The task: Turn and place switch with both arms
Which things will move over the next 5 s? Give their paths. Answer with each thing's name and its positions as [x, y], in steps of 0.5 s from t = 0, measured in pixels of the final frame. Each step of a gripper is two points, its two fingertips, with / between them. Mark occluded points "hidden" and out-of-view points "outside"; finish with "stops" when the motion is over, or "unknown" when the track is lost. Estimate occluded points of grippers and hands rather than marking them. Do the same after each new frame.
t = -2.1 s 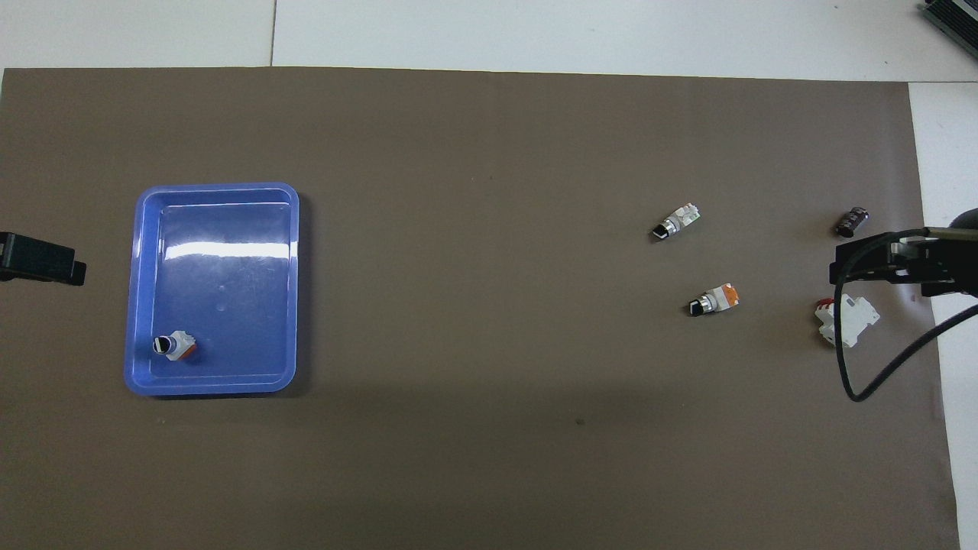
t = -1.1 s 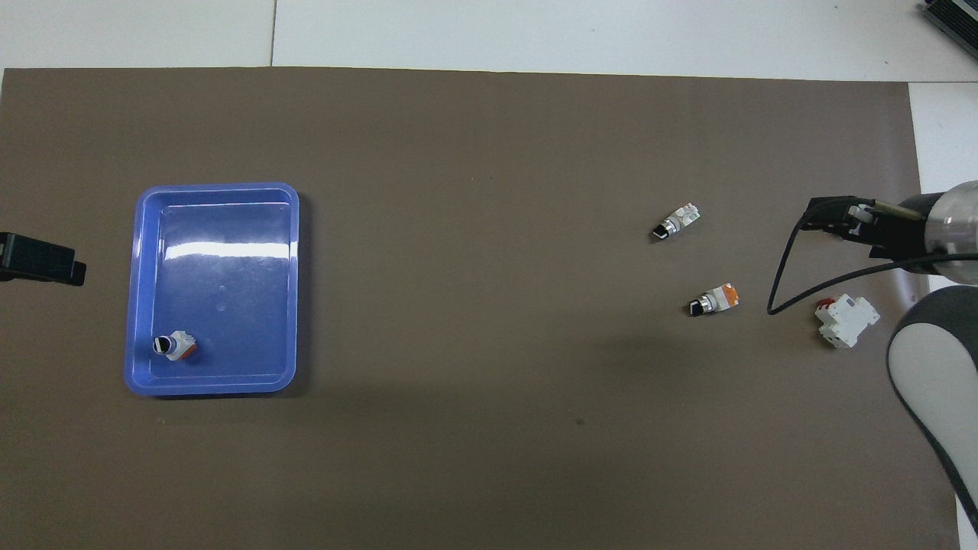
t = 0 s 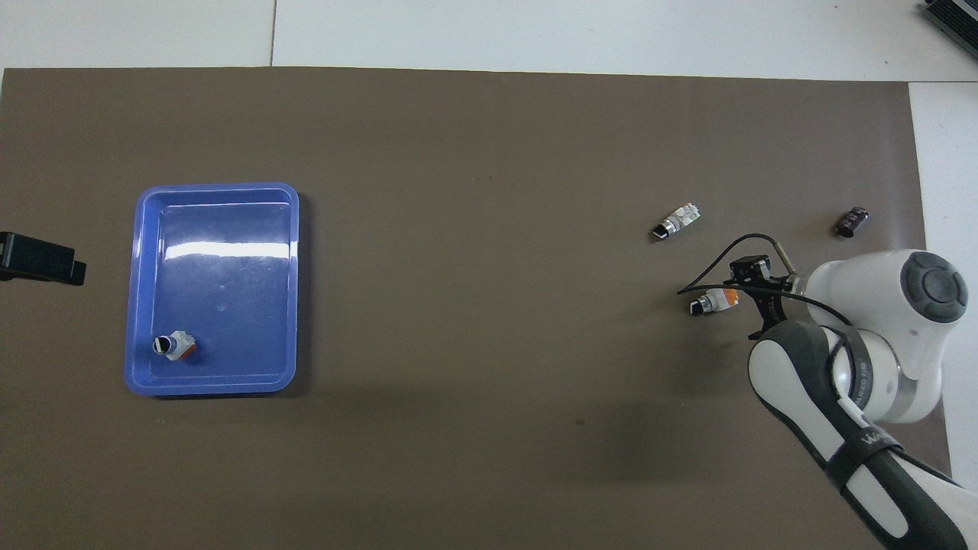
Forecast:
white and orange switch with black knob: [714, 299] [714, 299] [717, 306] [667, 290] [592, 268] [471, 277] [404, 321] [388, 342] [386, 341] [388, 332] [385, 321]
robot's left gripper: [72, 273]/outside [72, 273]/outside [73, 273]/outside [73, 273]/outside [73, 274]/outside [83, 281]/outside [172, 271]/[87, 296] [241, 257]/[187, 338] [252, 241]/[250, 335] [261, 270]/[293, 343] [295, 294]/[335, 342]
robot's right gripper: [756, 332]/[731, 282] [730, 325]/[709, 277] [720, 312]/[711, 290] [666, 304]/[661, 279] [561, 276]/[560, 247] [467, 288]/[469, 253] [385, 361]/[385, 323] [382, 367]/[381, 329] [383, 366]/[382, 328] [384, 352]/[384, 315] [380, 342]/[382, 304]

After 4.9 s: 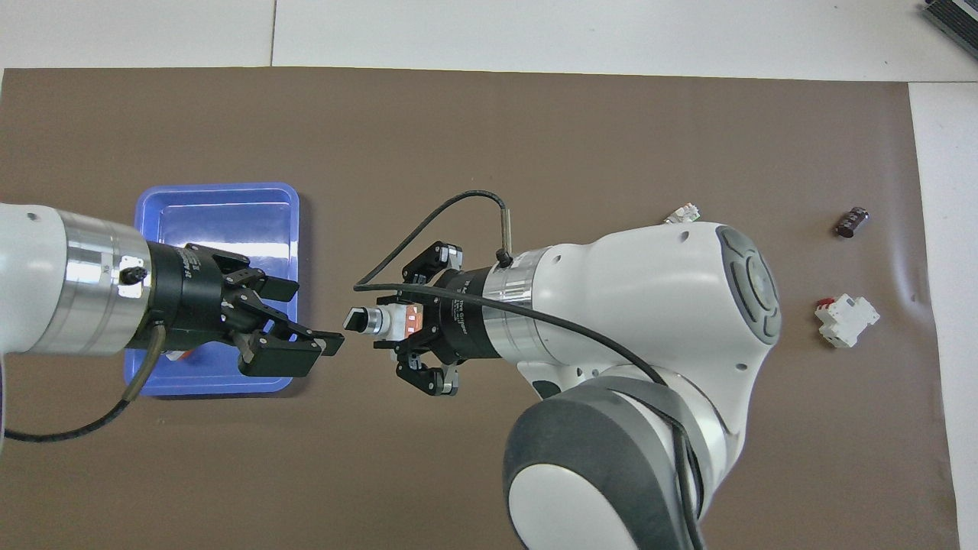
robot's left gripper: [292, 292]/[332, 342] [311, 302]/[343, 338] [325, 308]/[354, 343] [337, 310]/[364, 342] [347, 318]/[357, 330] [346, 317]/[356, 328] [349, 310]/[358, 321] [354, 303]/[363, 314] [348, 311]/[356, 321] stops

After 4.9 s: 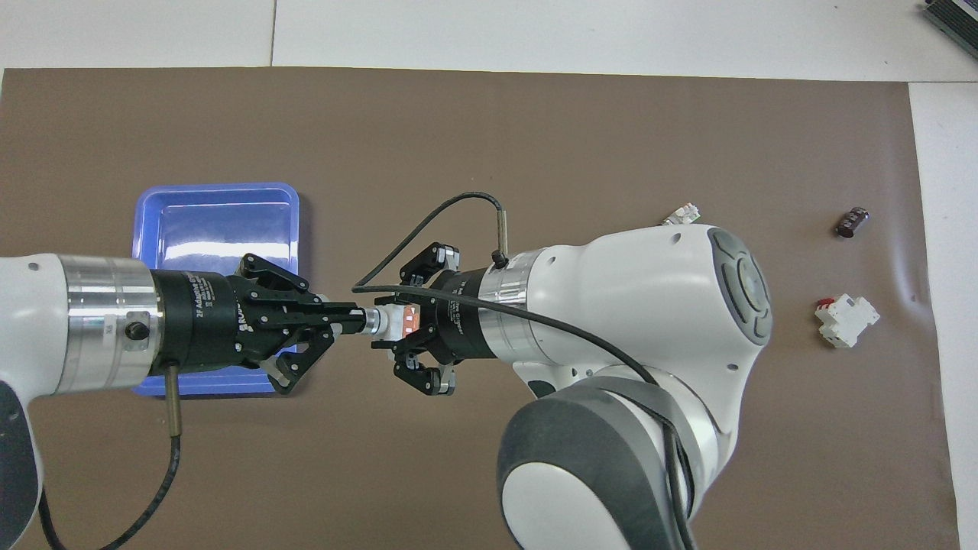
white and orange switch with black knob: [384, 321] [384, 319] [384, 319] [382, 327] [378, 335] [367, 349] [360, 359] [346, 365] [268, 361] [239, 346] [242, 330]
robot's left gripper: [351, 311]/[355, 320] [352, 310]/[353, 321] [353, 312]/[353, 322] [352, 322]/[350, 331] [347, 337]/[341, 343] [335, 349]/[330, 355] [324, 364]/[319, 369] [284, 356]/[279, 361] [241, 361]/[234, 364] [218, 347]/[211, 350] [227, 329]/[220, 331]
robot's right gripper: [377, 341]/[380, 304] [377, 340]/[379, 302] [377, 340]/[379, 302] [376, 348]/[378, 310] [371, 360]/[372, 323] [362, 371]/[363, 333] [376, 376]/[378, 301] [440, 373]/[428, 285] [555, 313]/[511, 248] [745, 234]/[683, 195] [861, 252]/[782, 230]

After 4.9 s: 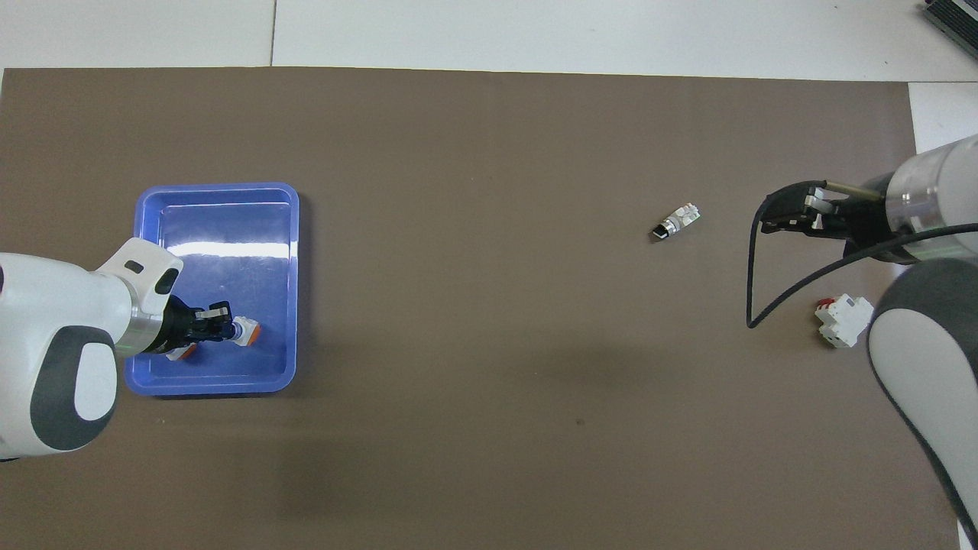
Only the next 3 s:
robot's left gripper: [225, 329]/[219, 332] [230, 312]/[207, 320] [188, 248]/[120, 266] [122, 231]/[35, 235] [69, 254]/outside [60, 264]/outside [50, 264]/outside
robot's right gripper: [849, 246]/[772, 224] [942, 270]/[851, 257] [948, 267]/[855, 255] [946, 261]/[854, 257] [940, 274]/[848, 263] [944, 277]/[851, 265] [954, 278]/[860, 266]

